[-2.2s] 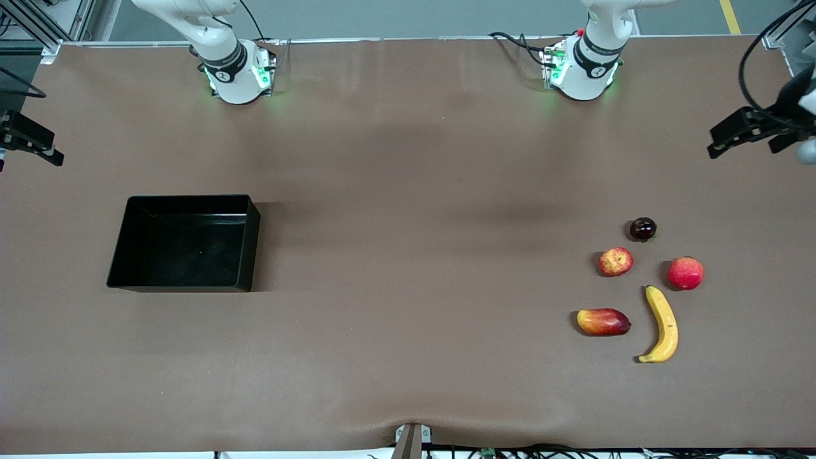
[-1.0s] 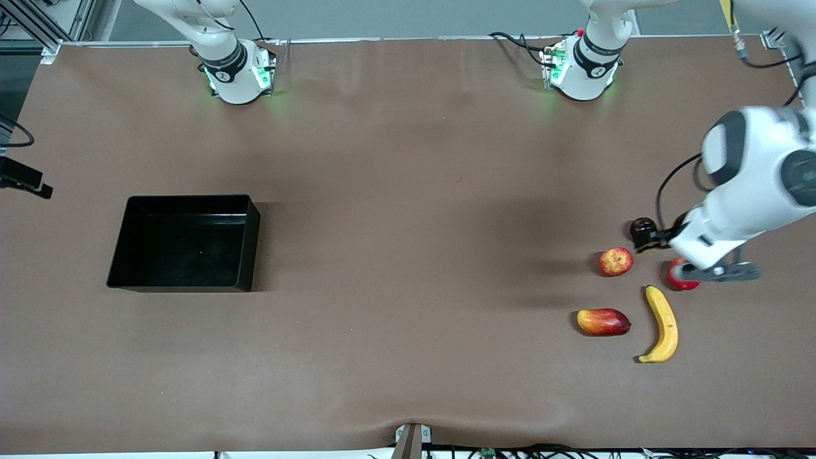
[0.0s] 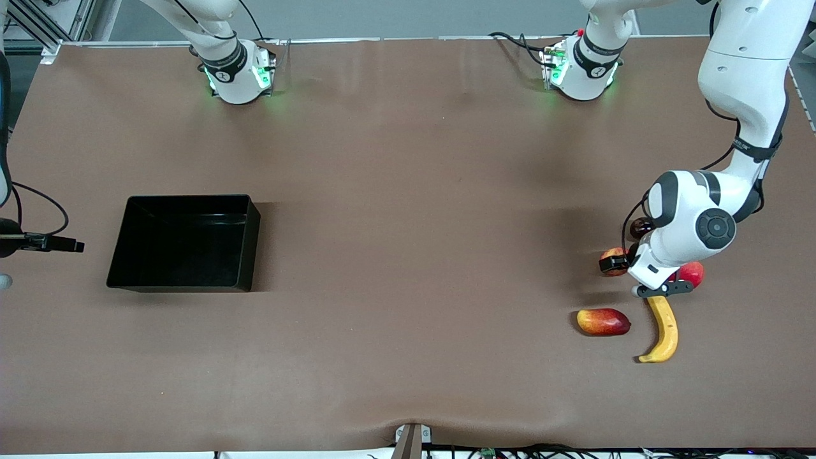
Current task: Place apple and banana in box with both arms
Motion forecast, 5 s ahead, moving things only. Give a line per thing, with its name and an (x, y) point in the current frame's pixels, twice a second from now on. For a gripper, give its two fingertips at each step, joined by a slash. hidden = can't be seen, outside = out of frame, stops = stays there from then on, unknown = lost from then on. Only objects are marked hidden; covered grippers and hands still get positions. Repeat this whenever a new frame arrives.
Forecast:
black box: (185, 244) (185, 244) (185, 244) (218, 238) (251, 233) (284, 228) (336, 236) (389, 244) (433, 251) stops
red-yellow apple: (616, 261) (619, 260) (627, 256) (607, 248) (587, 239) (567, 231) (552, 234) (537, 238) (519, 241) (495, 240) hidden
robot's left gripper: (604, 269)/(635, 266) (599, 269)/(622, 265) (612, 267)/(638, 262) (618, 256)/(647, 252) (580, 247)/(611, 243) (550, 240)/(580, 237) (552, 243)/(583, 238) (545, 243)/(575, 237) (507, 252)/(534, 246) (465, 247)/(491, 243) (453, 249)/(477, 246)
robot's right gripper: (46, 244)/(83, 247) (97, 243)/(128, 245) (124, 240)/(137, 241) (132, 236)/(133, 236) (143, 223)/(145, 222) (222, 224)/(223, 224) (290, 230)/(292, 230) (370, 230)/(371, 230) (374, 238)/(380, 238) (352, 233)/(384, 238) (290, 223)/(329, 230)

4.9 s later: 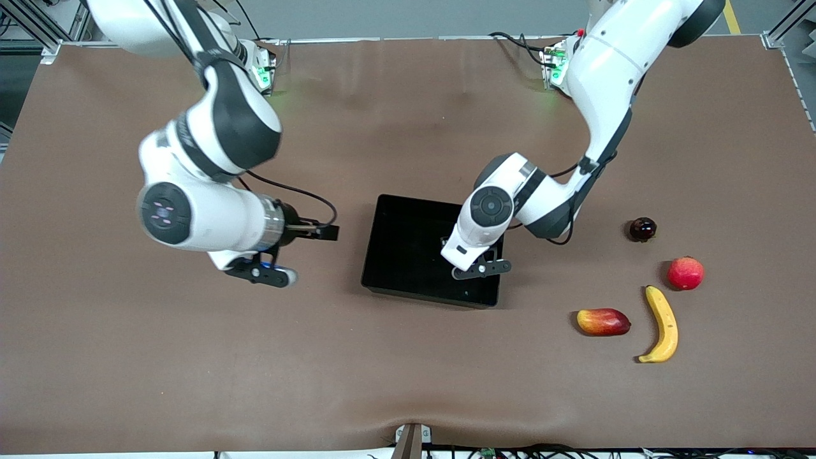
yellow banana: (662, 325) (662, 325) (662, 325) (662, 325) (662, 325) (664, 327) (661, 327) (624, 302) (555, 283) (487, 265) (428, 249)
robot's left gripper: (453, 249)/(477, 245) (450, 255)/(480, 251) (521, 278)/(560, 268) (626, 306)/(667, 300) (652, 328)/(690, 323) (651, 328)/(674, 325) (668, 330)/(682, 328) (620, 302)/(636, 301) (486, 255)/(501, 255) (435, 233)/(448, 233) (431, 248)/(443, 248)
robot's right gripper: (296, 224)/(335, 232) (222, 208)/(265, 217) (78, 211)/(133, 206) (24, 223)/(79, 210) (42, 184)/(95, 171) (15, 181)/(72, 169) (16, 174)/(72, 165) (27, 173)/(80, 167) (24, 175)/(77, 169) (26, 176)/(79, 170) (44, 175)/(97, 167)

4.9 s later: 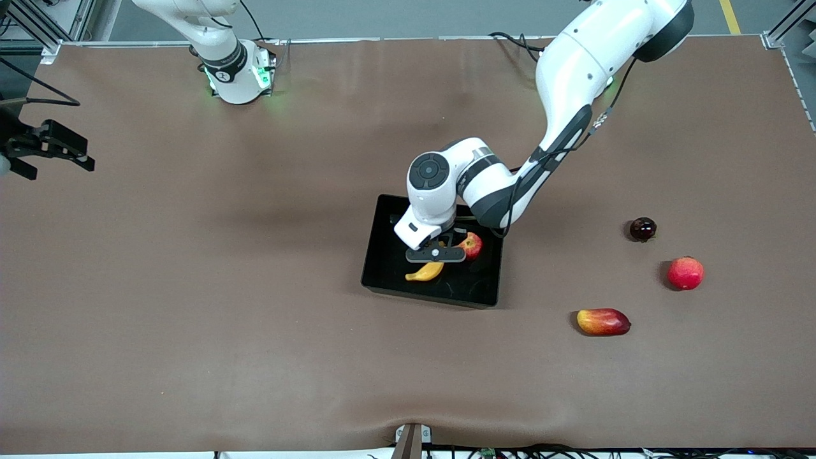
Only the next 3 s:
robot's left gripper: (432, 247)/(444, 246) (423, 249)/(439, 249) (461, 279)/(502, 270) (599, 267)/(646, 251) (655, 199)/(710, 191) (681, 148)/(737, 144) (667, 145)/(723, 143)

